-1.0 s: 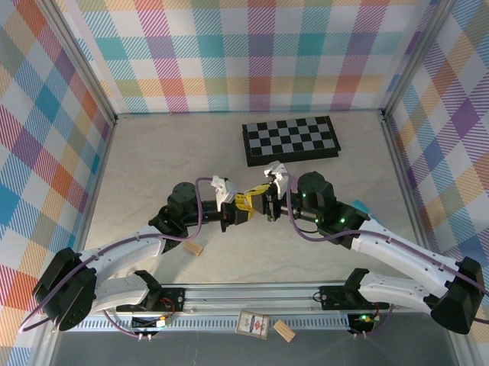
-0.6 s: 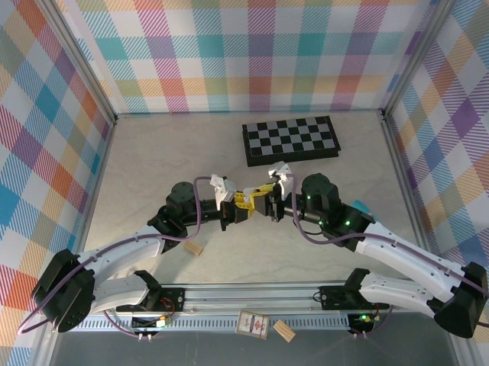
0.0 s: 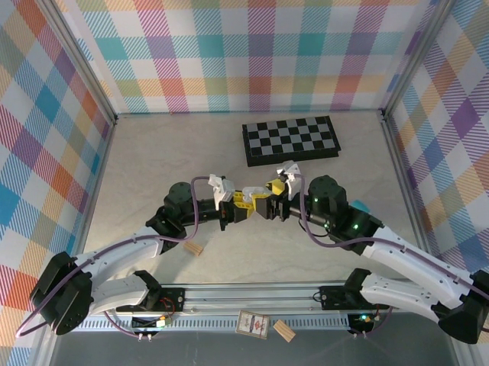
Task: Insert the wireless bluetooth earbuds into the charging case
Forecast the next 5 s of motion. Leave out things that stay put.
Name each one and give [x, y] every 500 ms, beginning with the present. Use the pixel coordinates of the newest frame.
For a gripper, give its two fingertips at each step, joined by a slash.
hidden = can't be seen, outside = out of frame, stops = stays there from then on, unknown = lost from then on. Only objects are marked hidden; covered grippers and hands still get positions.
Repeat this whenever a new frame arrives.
white earbud charging case: [253, 194] [252, 194] [249, 201] [246, 202] [247, 202] [248, 205] [249, 209] [250, 213] [252, 213] [261, 207] [266, 204]
robot's left gripper: [254, 201]/[255, 206] [254, 201]/[255, 205] [250, 205]/[252, 210] [247, 205]/[248, 211] [247, 204]/[248, 209] [248, 207]/[249, 212] [248, 209]/[249, 215] [249, 215]/[249, 221] [249, 213]/[250, 223] [237, 190]/[246, 222] [235, 193]/[247, 221]
robot's right gripper: [253, 197]/[266, 186] [254, 196]/[267, 187] [257, 182]/[272, 176] [247, 189]/[263, 186] [255, 193]/[269, 184] [251, 192]/[264, 181] [258, 211]/[268, 191] [257, 221]/[258, 209] [257, 220]/[257, 215] [268, 208]/[271, 205] [270, 214]/[274, 214]

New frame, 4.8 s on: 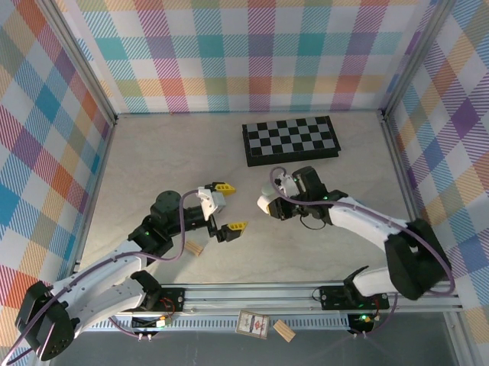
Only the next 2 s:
robot's left gripper: [236, 192]/[246, 221] [233, 195]/[246, 222] [188, 184]/[213, 197] [156, 190]/[183, 192] [158, 180]/[183, 179]
robot's right gripper: [269, 209]/[272, 208] [267, 212]/[275, 212] [286, 185]/[310, 179] [322, 180]/[347, 180] [320, 178]/[345, 177]

